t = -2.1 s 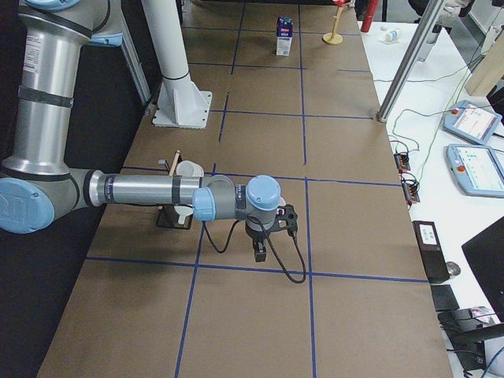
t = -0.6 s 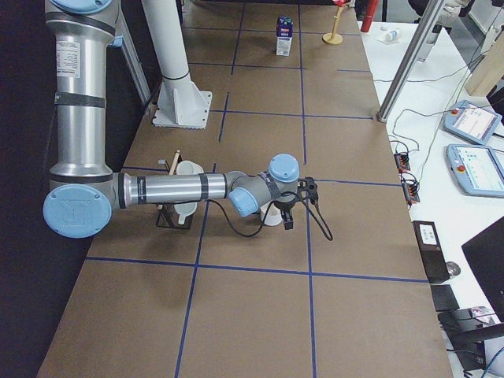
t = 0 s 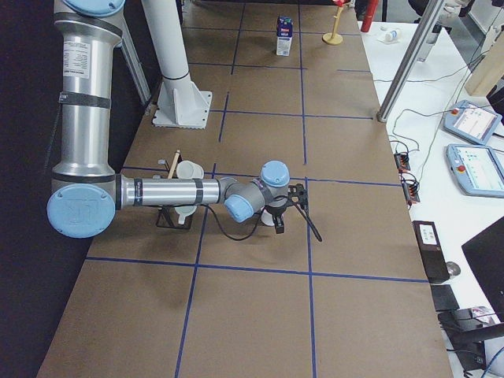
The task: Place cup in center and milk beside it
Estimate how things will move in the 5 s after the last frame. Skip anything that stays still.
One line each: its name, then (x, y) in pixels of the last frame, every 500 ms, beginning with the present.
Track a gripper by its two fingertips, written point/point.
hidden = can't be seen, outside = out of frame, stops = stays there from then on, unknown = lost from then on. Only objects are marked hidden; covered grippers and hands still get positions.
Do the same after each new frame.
white cup with dark handle: (272, 213) (272, 212) (277, 200) (291, 165) (295, 131) (294, 115) (290, 113) stops
robot's right gripper: (274, 210)/(279, 230) (274, 219)/(275, 225) (278, 214)/(278, 215) (296, 177)/(297, 178) (296, 136)/(296, 137) (294, 117)/(293, 118) (290, 118)/(290, 118) (291, 115)/(290, 119) (302, 98)/(300, 111) (318, 111)/(319, 127) (319, 161)/(325, 181)

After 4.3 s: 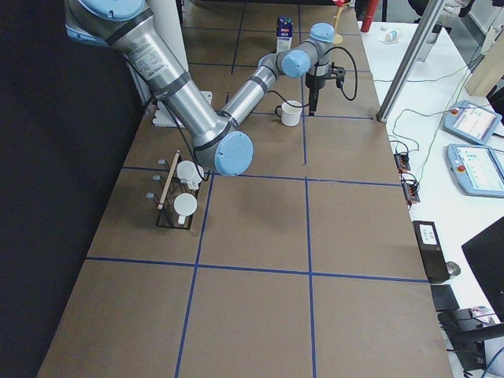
blue and white milk carton: (283, 36) (283, 36) (283, 36) (283, 36) (283, 36) (283, 36) (283, 36) (285, 36) (288, 36) (291, 38) (292, 56)
robot's left gripper: outside/(275, 1) outside/(277, 1) outside outside outside (291, 8)/(290, 14) (287, 18)/(286, 25) (285, 22)/(284, 29) (286, 26)/(285, 29) (294, 24)/(293, 28) (295, 36)/(295, 40)
robot's right gripper: (312, 101)/(311, 115) (323, 142)/(328, 161) (302, 195)/(310, 219) (264, 225)/(270, 251) (257, 226)/(260, 253) stops

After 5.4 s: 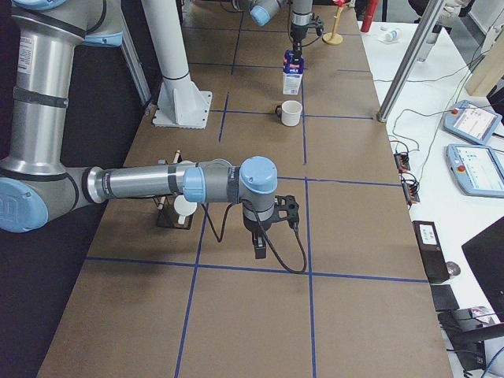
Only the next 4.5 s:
blue and white milk carton: (292, 72) (292, 80) (292, 88) stops
robot's left gripper: (295, 59)/(295, 63) (295, 75)/(296, 80) (295, 77)/(297, 84) (298, 66)/(299, 77) (302, 33)/(300, 42) (296, 4)/(292, 11) outside/(278, 0) outside/(270, 1) outside/(269, 0) outside

